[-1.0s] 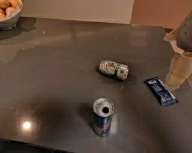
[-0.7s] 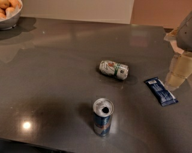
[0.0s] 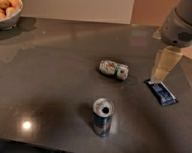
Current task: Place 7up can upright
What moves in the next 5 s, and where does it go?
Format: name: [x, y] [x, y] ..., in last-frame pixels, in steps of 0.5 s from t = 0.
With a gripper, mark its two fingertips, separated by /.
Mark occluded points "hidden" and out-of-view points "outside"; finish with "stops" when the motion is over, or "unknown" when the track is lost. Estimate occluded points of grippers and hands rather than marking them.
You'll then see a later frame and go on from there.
white and green 7up can: [114, 70] [114, 70] [114, 70] [114, 70] [114, 70] [114, 70] [115, 68] [115, 65] [115, 61] [114, 58] [114, 57]
robot gripper with beige fingers: [155, 81]/[154, 36] [136, 77]/[140, 38] [121, 75]/[128, 41] [115, 77]/[121, 47] [109, 79]/[116, 53] [107, 79]/[114, 56] [108, 75]/[112, 62] [109, 72]/[113, 59] [108, 67]/[112, 55] [108, 63]/[110, 50] [108, 61]/[110, 50]

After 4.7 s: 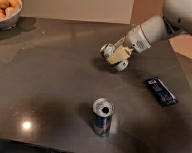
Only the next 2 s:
white and green 7up can: [114, 57] [114, 57] [113, 58] [113, 59] [112, 60]
robot gripper with beige fingers: [108, 62]/[110, 50] [108, 61]/[110, 50] [107, 62]/[109, 51] [107, 62]/[109, 52] [106, 63]/[108, 53]

